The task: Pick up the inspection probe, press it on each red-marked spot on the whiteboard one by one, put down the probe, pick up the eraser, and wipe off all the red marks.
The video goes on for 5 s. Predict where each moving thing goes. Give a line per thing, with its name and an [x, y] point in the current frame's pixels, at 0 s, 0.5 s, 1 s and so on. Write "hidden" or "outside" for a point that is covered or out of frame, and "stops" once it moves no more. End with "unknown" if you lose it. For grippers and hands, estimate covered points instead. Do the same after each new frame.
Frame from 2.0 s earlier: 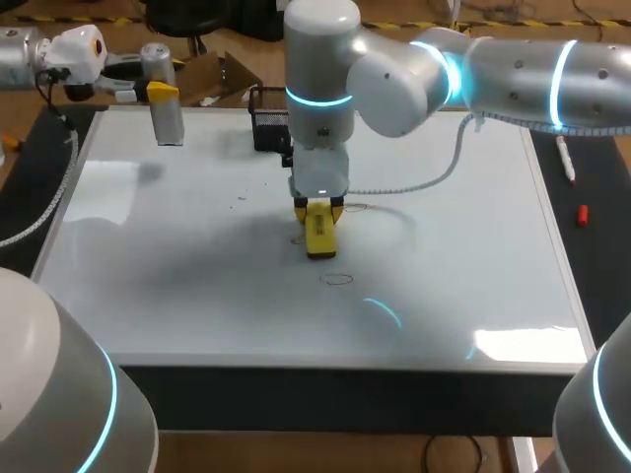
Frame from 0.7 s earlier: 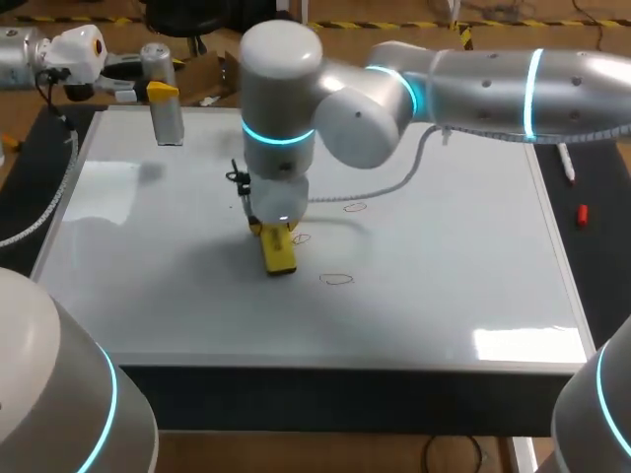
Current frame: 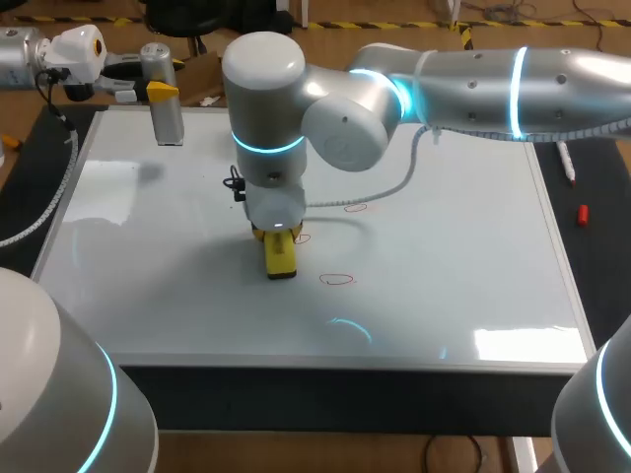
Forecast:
silver cylindrical probe: [164, 96] [164, 96] [164, 96] [164, 96] [164, 96] [164, 96] [164, 96] [164, 96] [164, 96] [181, 99] [241, 111]
yellow whiteboard eraser: [279, 250] [299, 247] [315, 246] [317, 227] [340, 204] [390, 177] [438, 158] [477, 145] [485, 140] stops
robot's left gripper: [174, 75] [174, 75] [174, 75] [174, 75] [174, 75] [174, 75] [174, 75] [174, 75] [174, 75] [185, 77] [253, 91]
robot's right gripper: [279, 236] [300, 233] [317, 232] [312, 218] [330, 188] [390, 162] [452, 147] [487, 133] stops

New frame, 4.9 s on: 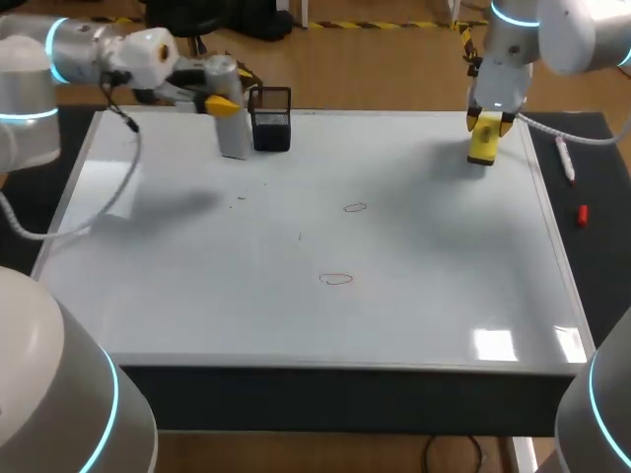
silver cylindrical probe: [229, 107] [292, 125] [328, 139] [344, 152] [356, 164] [355, 169] [354, 167] [340, 149] [284, 128] [216, 116] [171, 112]
robot's left gripper: [240, 89] [307, 107] [344, 123] [364, 141] [372, 146] [371, 152] [370, 152] [362, 132] [297, 106] [215, 92] [180, 92]

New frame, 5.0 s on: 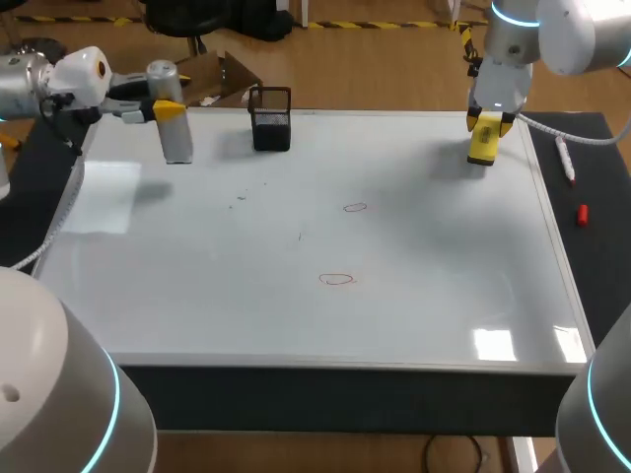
yellow whiteboard eraser: [485, 140] [477, 140] [435, 153] [385, 175] [347, 191] [346, 202] [358, 203] [375, 199] [370, 194] [358, 191] [364, 197]
robot's right gripper: [488, 129] [483, 128] [433, 141] [380, 162] [342, 177] [338, 187] [355, 193] [375, 186] [374, 178] [348, 180] [340, 194]

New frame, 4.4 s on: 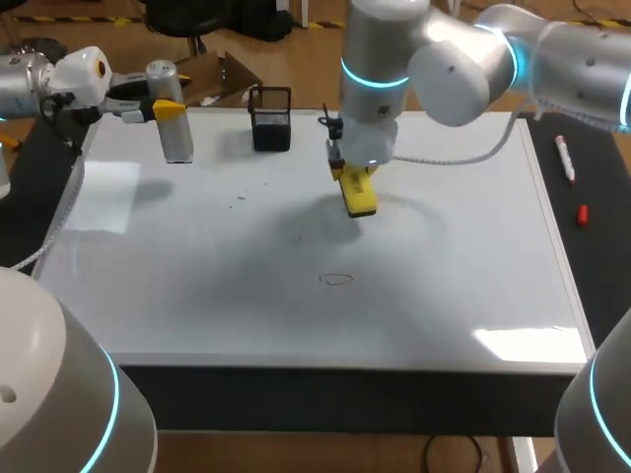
yellow whiteboard eraser: [357, 189] [362, 196] [368, 202] [374, 209] [362, 211] [351, 214] [345, 215] [358, 214] [370, 212] [382, 199] [397, 178]
robot's right gripper: [353, 174] [341, 193] [349, 200] [372, 197] [378, 195] [354, 190] [339, 202] [353, 204] [370, 201] [378, 190] [392, 166]

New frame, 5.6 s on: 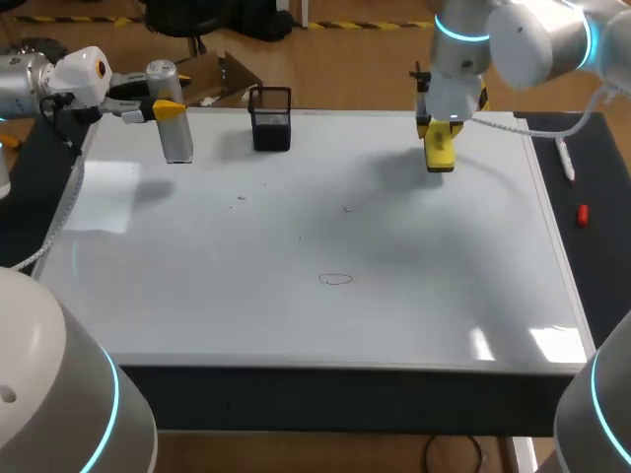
silver cylindrical probe: [171, 112] [171, 112] [171, 112] [183, 119] [228, 145] [274, 171] [306, 201] [320, 236] [334, 246] [336, 243] [334, 229]
yellow whiteboard eraser: [439, 146] [445, 142] [452, 137] [456, 134] stops
robot's left gripper: [180, 91] [180, 91] [180, 91] [183, 91] [226, 111] [285, 147] [321, 185] [333, 221] [350, 234] [350, 234] [348, 216]
robot's right gripper: [438, 134] [453, 125] stops

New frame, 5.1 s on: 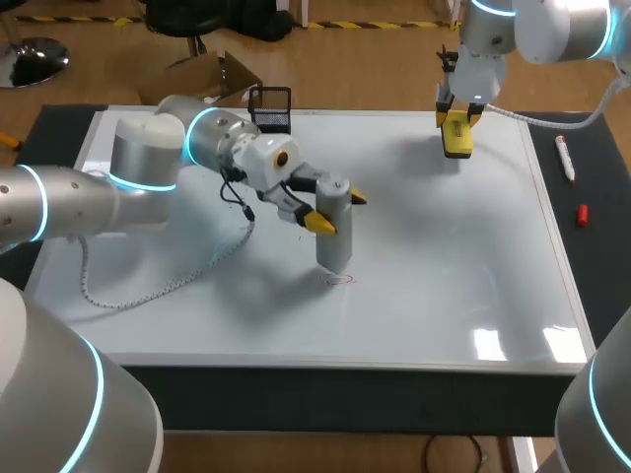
silver cylindrical probe: [333, 224] [303, 175] [247, 133] [200, 119] [183, 116] stops
yellow whiteboard eraser: [456, 134] [456, 134] [456, 134] [456, 134] [456, 134] [431, 153] [406, 172] [386, 191] [374, 212] [362, 232] [346, 250]
robot's left gripper: [347, 210] [314, 159] [258, 116] [210, 102] [193, 99] stops
robot's right gripper: [456, 124] [456, 124] [456, 124] [456, 124] [456, 124] [447, 129] [406, 147] [374, 189] [355, 223] [349, 225] [342, 222]

